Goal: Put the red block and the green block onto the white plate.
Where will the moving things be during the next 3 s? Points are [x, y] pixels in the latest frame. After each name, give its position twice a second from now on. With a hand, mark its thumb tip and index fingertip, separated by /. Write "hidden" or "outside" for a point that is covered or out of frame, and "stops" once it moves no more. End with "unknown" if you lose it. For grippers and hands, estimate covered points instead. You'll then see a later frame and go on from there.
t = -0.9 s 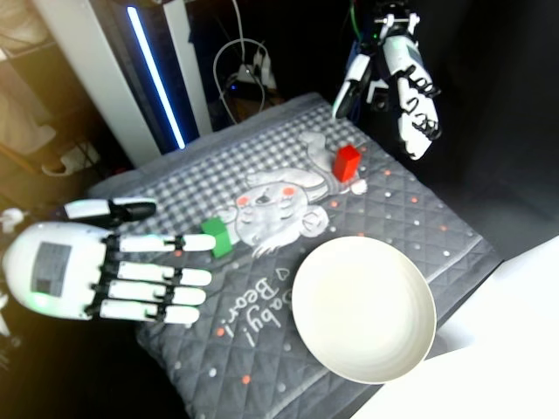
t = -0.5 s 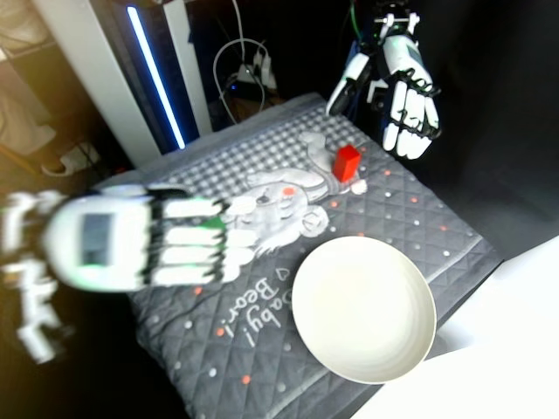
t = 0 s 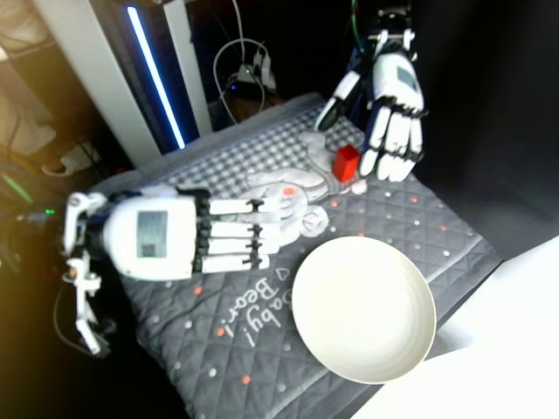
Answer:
red block: [346, 163] [346, 163] [344, 161] [348, 159] [356, 204] [356, 241] [353, 265]
green block: hidden hidden hidden hidden [334, 295] [337, 300] [341, 306]
left robot hand: [210, 195]/[280, 204] [204, 217]/[273, 230] [205, 223]/[244, 238] [207, 226]/[242, 241] [292, 255]/[342, 260] [314, 227]/[389, 233] [298, 175]/[399, 187]
right robot hand: [317, 129]/[362, 175] [326, 142]/[362, 187] [328, 151]/[345, 177] [334, 156]/[349, 178] [339, 200]/[374, 217] [340, 192]/[394, 220] [340, 158]/[408, 203]

